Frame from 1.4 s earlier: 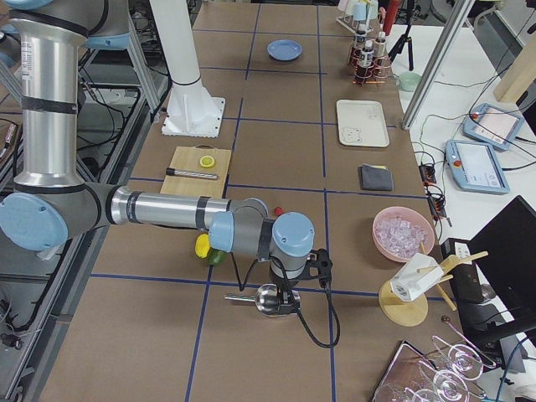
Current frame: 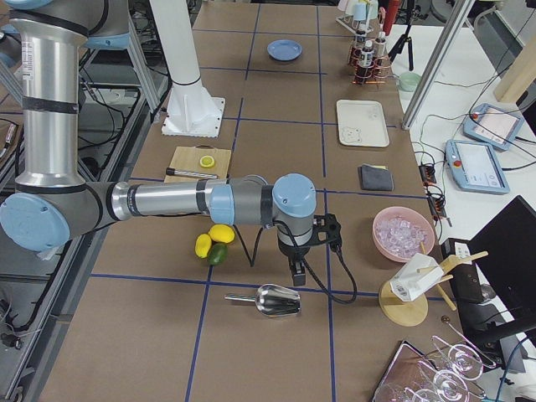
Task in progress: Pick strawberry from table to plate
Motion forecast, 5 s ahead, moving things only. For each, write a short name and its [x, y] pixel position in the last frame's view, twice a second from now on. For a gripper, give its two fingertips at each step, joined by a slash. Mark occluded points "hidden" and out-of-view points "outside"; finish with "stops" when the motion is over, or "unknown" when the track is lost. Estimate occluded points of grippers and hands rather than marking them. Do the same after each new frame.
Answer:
blue plate: [285, 50] [285, 50] [285, 50] [285, 50] [285, 50] [285, 51] [285, 52] [288, 55] [291, 59] [288, 84] [282, 103]
robot's left gripper: outside outside [313, 4]/[305, 9] [305, 22]/[299, 28] [296, 33]/[293, 38] [291, 41]/[289, 44] [289, 43]/[289, 44] [289, 44]/[288, 44] [296, 48]/[296, 48] [292, 76]/[292, 76] [283, 99]/[283, 99]

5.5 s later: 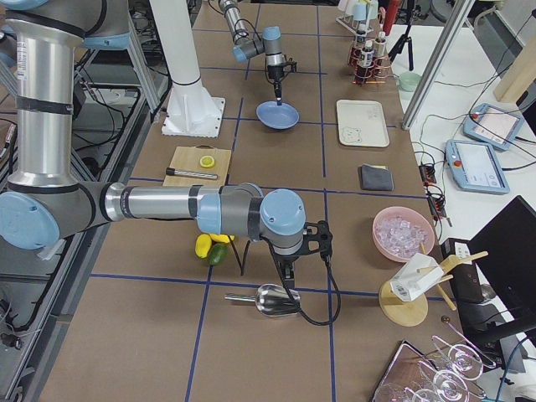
robot's left gripper: [280, 105]/[280, 105] [280, 105]/[280, 106] [280, 106]/[280, 106] [281, 103]/[280, 105] [298, 78]/[294, 85] [322, 34]/[314, 42] outside/[316, 7] outside outside stops
robot's right gripper: [286, 247]/[288, 279] [286, 247]/[288, 279] [286, 247]/[289, 279] [288, 245]/[291, 277] [295, 228]/[301, 259] [301, 215]/[310, 244] [301, 209]/[313, 235] [300, 204]/[312, 229] [297, 200]/[305, 224] [292, 197]/[297, 219] [285, 191]/[289, 211]

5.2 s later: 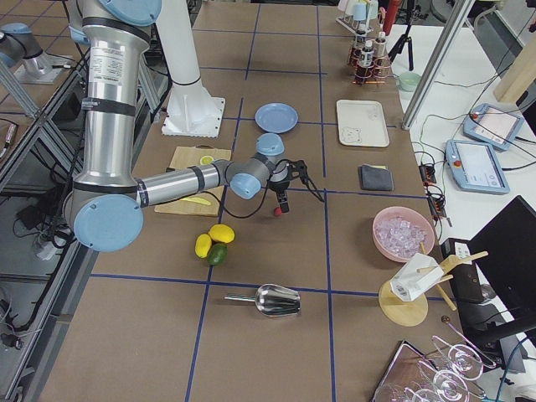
red strawberry: [278, 212] [278, 212] [278, 212] [278, 212] [278, 212] [280, 195] [286, 150] [285, 127] [281, 117] stops
robot's right gripper: [282, 192]/[286, 211] [279, 200]/[284, 218] [279, 202]/[284, 219] [279, 204]/[282, 219] [279, 208]/[281, 218] [281, 199]/[282, 205] [287, 148]/[287, 154] [292, 119]/[291, 123] [284, 115]/[283, 119] [279, 118]/[278, 122] [278, 119]/[277, 123]

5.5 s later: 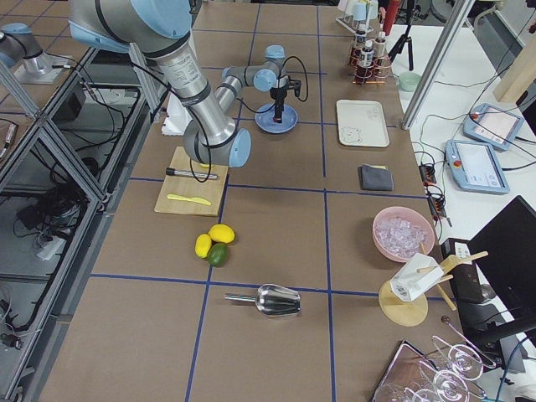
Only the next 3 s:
robot's right gripper: [281, 113]/[279, 123] [305, 115]/[305, 129] [324, 159]/[331, 177] [313, 217]/[322, 241] [282, 263]/[283, 292] [275, 268]/[275, 298] [274, 269]/[273, 299]

